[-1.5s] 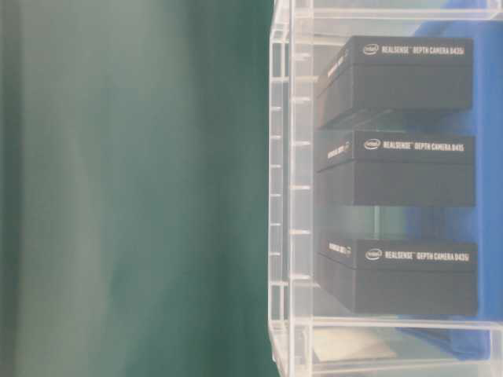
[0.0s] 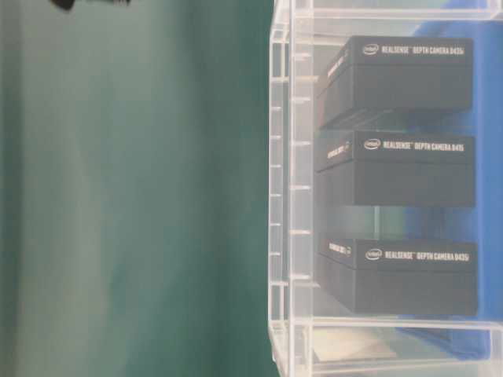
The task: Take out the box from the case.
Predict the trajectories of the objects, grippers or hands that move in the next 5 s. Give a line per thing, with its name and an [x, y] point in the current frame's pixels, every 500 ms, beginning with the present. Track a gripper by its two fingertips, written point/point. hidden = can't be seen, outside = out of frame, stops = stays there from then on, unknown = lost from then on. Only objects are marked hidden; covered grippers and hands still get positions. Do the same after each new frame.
robot's right gripper: outside [220, 102]/[226, 15] [231, 202]/[242, 111] [240, 229]/[253, 137] [246, 228]/[257, 137] [247, 226]/[257, 136] [252, 222]/[261, 132] [266, 224]/[274, 134] [292, 222]/[299, 133] [318, 219]/[321, 132] [342, 221]/[342, 134]

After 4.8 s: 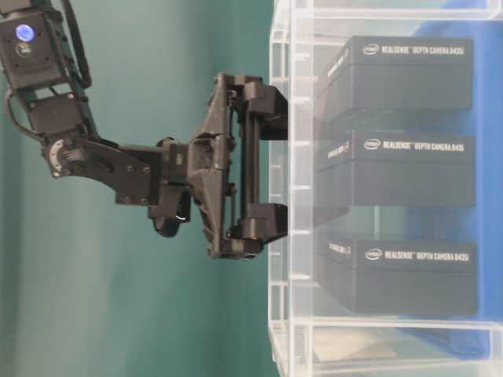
black RealSense D415 box: [395, 168] [395, 168] [395, 168] [397, 171] [370, 170] [291, 168] [203, 160] [185, 162] [183, 155] [182, 147] [172, 143]
robot's right gripper: [335, 219]/[336, 131] [354, 224]/[354, 137] [356, 223]/[358, 139] [357, 211]/[360, 148] [341, 206]/[344, 142] [244, 202]/[250, 138] [164, 193]/[171, 128] [150, 194]/[157, 129] [150, 194]/[158, 129] [149, 190]/[154, 122] [136, 197]/[142, 117]

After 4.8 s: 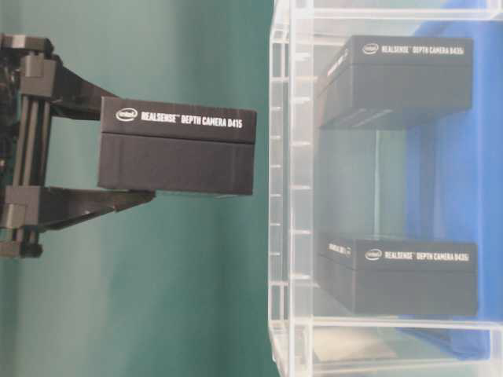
black RealSense D415 box: [177, 147] [162, 135] [126, 75] [137, 59] [337, 81] [459, 86] [501, 83] [501, 84] [501, 101] [501, 106] [501, 106]
robot's right gripper: [141, 194]/[147, 118] [123, 195]/[130, 103] [89, 166]/[99, 41] [103, 154]/[112, 21] [247, 180]/[257, 52] [399, 166]/[409, 41] [483, 175]/[499, 52] [484, 172]/[498, 49] [478, 191]/[496, 33] [343, 193]/[365, 39] [223, 187]/[242, 33]

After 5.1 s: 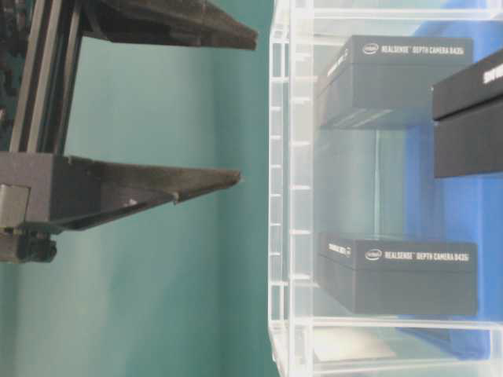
robot's left gripper: outside outside outside outside outside outside outside outside outside outside/[169, 290] [189, 310]/[177, 222]
robot's right gripper: [224, 187]/[242, 32] [226, 90]/outside outside outside outside outside outside outside outside outside outside

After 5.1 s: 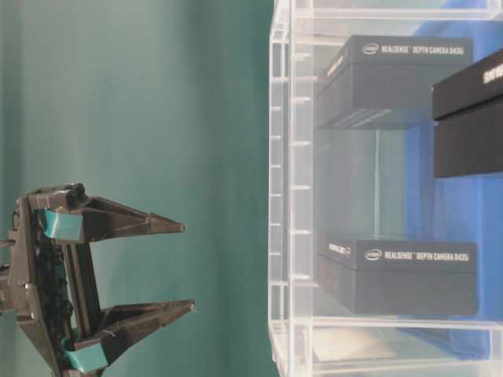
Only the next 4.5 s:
robot's left gripper: [187, 307]/[177, 219] [188, 303]/[178, 214] [188, 303]/[178, 214] [188, 303]/[179, 214] [218, 304]/[210, 215] [269, 304]/[262, 215] [304, 292]/[300, 203] [316, 307]/[317, 219] [339, 308]/[338, 221] [351, 310]/[349, 223]

